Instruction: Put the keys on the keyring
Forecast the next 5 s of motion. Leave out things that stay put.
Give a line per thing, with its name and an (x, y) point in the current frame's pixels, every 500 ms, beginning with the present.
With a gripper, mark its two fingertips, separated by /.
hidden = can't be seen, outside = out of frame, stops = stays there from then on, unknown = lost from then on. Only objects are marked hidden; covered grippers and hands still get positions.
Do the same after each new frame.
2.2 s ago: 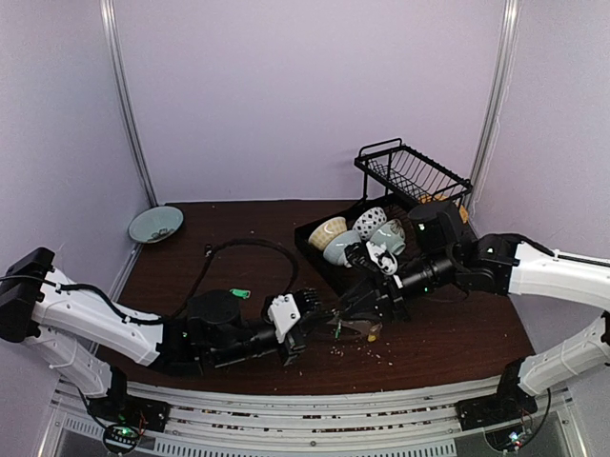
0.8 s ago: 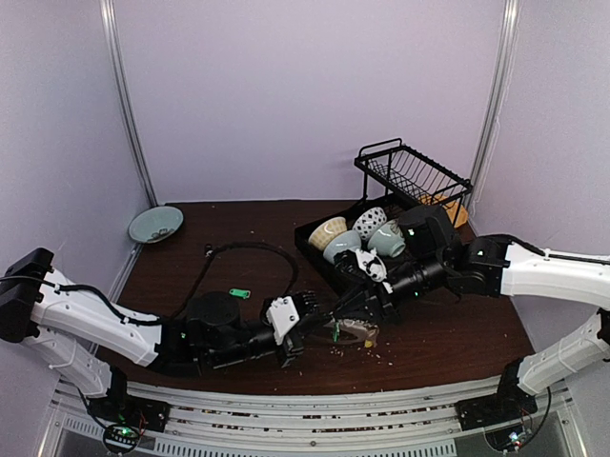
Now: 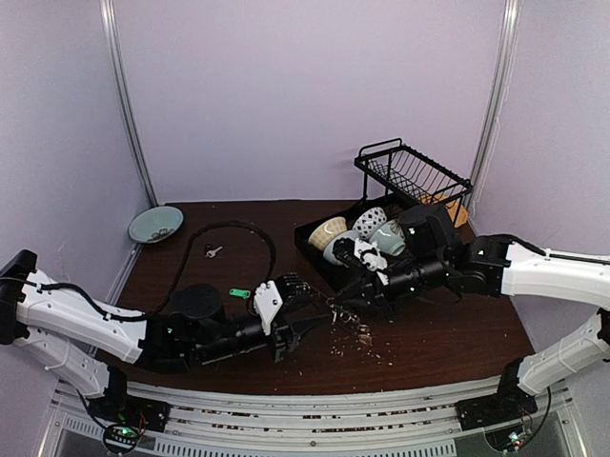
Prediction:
large metal keyring plate with small rings: (334, 316) (330, 313) (329, 310) (330, 311) (331, 319) (336, 329) (343, 336) (347, 337) (352, 338) (351, 344) (347, 354)
key with green tag: (335, 314) (329, 307) (325, 302) (325, 303) (329, 313) (331, 322) (335, 330) (345, 338) (351, 341) (350, 347) (346, 355)
left gripper: (315, 296)/(326, 319) (312, 301)/(321, 322) (318, 295)/(323, 308) (320, 296)/(323, 306) (324, 309)/(326, 318) (327, 317)/(327, 327) (328, 322)/(328, 331) (329, 322)/(329, 331) (334, 322)/(332, 331) (335, 328)/(332, 337) (333, 338)/(329, 346)
right gripper: (333, 298)/(336, 305) (329, 290)/(332, 296) (328, 288)/(332, 295) (329, 291)/(333, 298) (334, 305)/(339, 311) (333, 311)/(338, 319) (332, 314)/(338, 323) (340, 318)/(346, 326) (345, 322)/(352, 329) (346, 330)/(352, 337) (346, 341)/(350, 349)

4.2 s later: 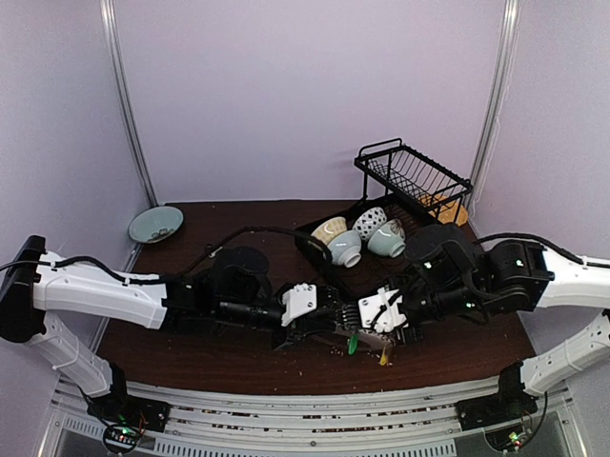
large metal keyring plate with small rings: (354, 338) (350, 348) (346, 358) (343, 360) (341, 344) stops
key with green tag: (353, 342) (348, 350) (344, 359) (341, 361) (340, 349) stops
left gripper: (336, 323)/(334, 331) (334, 332)/(331, 341) (331, 342)/(328, 350) (329, 344)/(325, 352) (327, 333)/(322, 341) stops
right gripper: (347, 324)/(354, 330) (346, 335)/(351, 342) (346, 346)/(349, 354) (350, 331)/(352, 344) (353, 294)/(355, 311) (337, 327)/(341, 334) stops

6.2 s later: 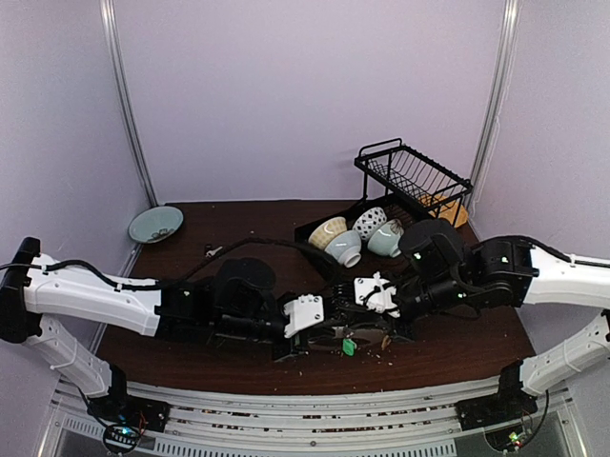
large metal keyring plate with small rings: (345, 335) (335, 337) (335, 282) (331, 270) (328, 268) (327, 267) (325, 266) (320, 269) (318, 282) (316, 274) (316, 257)
key with green tag: (349, 345) (338, 347) (327, 299) (326, 288) (327, 285) (326, 287) (322, 289) (318, 292) (316, 303) (311, 294) (301, 273)
left gripper: (335, 328)/(334, 337) (321, 332)/(319, 340) (314, 290)/(316, 298) (314, 280)/(317, 286) (315, 276)/(318, 283) (314, 275)/(317, 282) (312, 275)/(315, 281) (306, 279)/(309, 285) (299, 293)/(302, 299) (294, 287)/(298, 292) (287, 272)/(291, 277)
right gripper: (340, 318)/(345, 328) (358, 287)/(355, 304) (343, 293)/(342, 310) (331, 282)/(328, 294) (326, 279)/(321, 292) (324, 279)/(321, 288) (319, 279)/(317, 286) (314, 282)/(312, 289) (313, 293)/(311, 299) (313, 299)/(312, 308) (320, 316)/(321, 336)

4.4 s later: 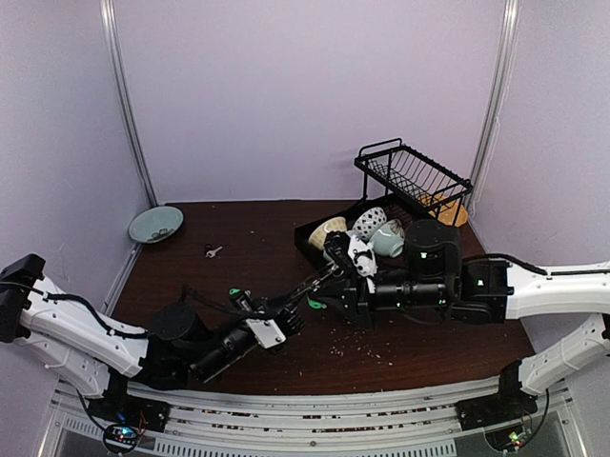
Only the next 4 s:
large metal keyring plate with small rings: (316, 280) (315, 256) (320, 258) (321, 260) (276, 263) (267, 288) (279, 317) stops
key with green tag: (315, 302) (299, 269) (308, 290) (315, 294) hidden hidden (300, 326) stops
left gripper: (296, 291)/(300, 297) (286, 272)/(290, 277) (292, 273)/(295, 279) (294, 275)/(297, 280) (263, 273)/(270, 277) (264, 298)/(272, 300) (268, 319)/(276, 322) (204, 281)/(213, 285) (156, 253)/(167, 257)
right gripper: (311, 291)/(310, 297) (319, 323)/(320, 344) (322, 291)/(322, 306) (317, 270)/(316, 280) (344, 254)/(338, 266) (362, 249)/(354, 262) (379, 250)/(372, 263) (430, 259)/(432, 267) (468, 266)/(478, 269)

